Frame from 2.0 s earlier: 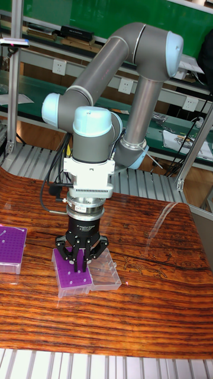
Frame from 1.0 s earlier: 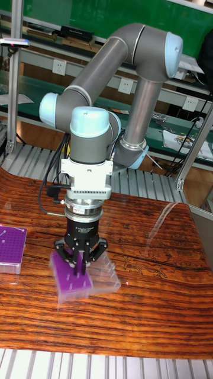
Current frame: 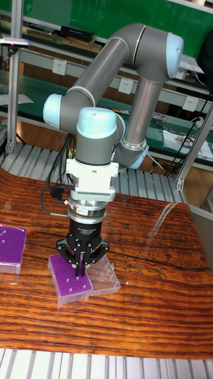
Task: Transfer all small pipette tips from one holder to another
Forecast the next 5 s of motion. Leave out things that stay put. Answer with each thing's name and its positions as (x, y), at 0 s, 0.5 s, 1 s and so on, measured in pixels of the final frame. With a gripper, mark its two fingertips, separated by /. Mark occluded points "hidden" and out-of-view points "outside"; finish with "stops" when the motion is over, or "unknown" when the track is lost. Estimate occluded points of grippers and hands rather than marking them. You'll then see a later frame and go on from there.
black two-finger gripper: (77, 276)/(83, 276) (75, 275)/(82, 275) (75, 277)/(82, 277) (75, 280)/(82, 280) (75, 280)/(82, 280) (75, 280)/(81, 280) (75, 279)/(81, 279) stops

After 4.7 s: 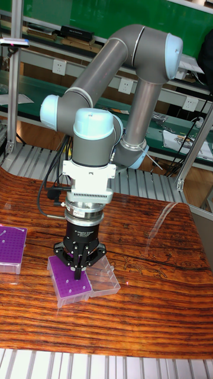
black two-finger gripper: (76, 279)/(79, 279) (75, 279)/(80, 279) (73, 279)/(82, 279) (73, 279)/(81, 279) (73, 280)/(80, 280) (74, 280)/(80, 280) (75, 280)/(78, 280) (74, 279)/(78, 279) (73, 277)/(78, 278) (72, 276)/(79, 277) (71, 276)/(79, 277)

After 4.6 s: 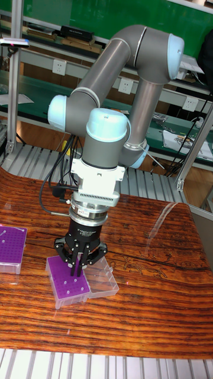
black two-finger gripper: (72, 276)/(79, 277) (71, 276)/(79, 277) (70, 276)/(79, 277) (69, 276)/(80, 277) (67, 271)/(71, 272) (67, 270)/(72, 271) (69, 270)/(77, 271) (70, 272)/(80, 273) (71, 277)/(81, 278) (72, 280)/(81, 281) (72, 282)/(81, 283)

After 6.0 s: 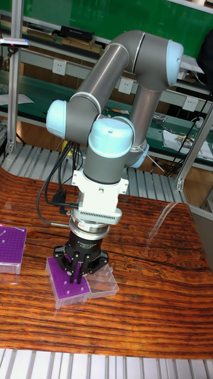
small clear pipette tip: (76, 281) (77, 281) (78, 282) (79, 282) (79, 282) (80, 282) (82, 281) (83, 280) (81, 275) (79, 271) (62, 263)
purple tip holder with open clear lid: (81, 279) (82, 279) (83, 280) (83, 280) (83, 280) (84, 280) stops
black two-finger gripper: (71, 283)/(79, 283) (73, 284)/(79, 285) (75, 286)/(80, 287) (76, 287)/(80, 287) (77, 287)/(80, 287) (78, 286)/(82, 286) (80, 284)/(84, 285) (81, 282)/(84, 283) (79, 277)/(82, 277) (77, 272)/(81, 273) (60, 264)/(64, 264)

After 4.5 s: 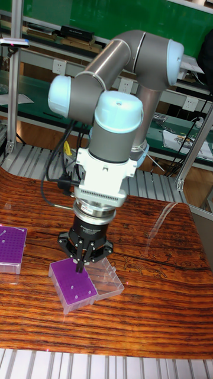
small clear pipette tip: (79, 271) (62, 263) (46, 254) (38, 251) (35, 252) (32, 252) (27, 248) (23, 245) (17, 241) (12, 237) (12, 236)
black two-finger gripper: (77, 272)/(81, 273) (60, 264)/(64, 264) (44, 255)/(47, 256) (36, 252)/(39, 253) (33, 252)/(37, 253) (30, 252)/(34, 253) (25, 249)/(28, 249) (21, 246)/(24, 246) (15, 241)/(19, 242) (10, 237)/(13, 238) (10, 236)/(13, 237)

